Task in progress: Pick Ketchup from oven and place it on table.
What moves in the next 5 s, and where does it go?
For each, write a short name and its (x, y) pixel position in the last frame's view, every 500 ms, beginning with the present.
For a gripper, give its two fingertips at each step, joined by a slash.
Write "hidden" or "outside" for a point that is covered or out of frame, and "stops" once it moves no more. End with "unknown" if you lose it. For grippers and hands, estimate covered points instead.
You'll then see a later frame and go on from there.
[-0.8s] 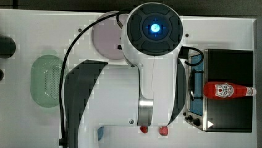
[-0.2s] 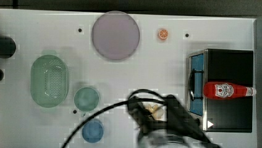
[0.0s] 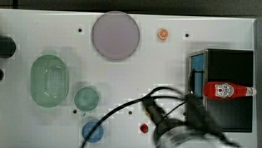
gripper: (170, 131)/(152, 103) (202, 110)/(193, 86) (229, 106)/(226, 82) (229, 105)/(227, 84) (234, 102)/(234, 84) (226, 98)/(225, 84) (198, 91)/(195, 75) (143, 86)/(137, 71) (142, 92)/(139, 80) (142, 97)/(139, 87) (140, 90)/(136, 74)

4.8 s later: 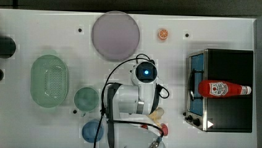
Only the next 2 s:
gripper: (141, 89)/(138, 76) (141, 93)/(136, 75) (151, 74)/(144, 45) (153, 84)/(146, 53) (151, 86)/(144, 58)

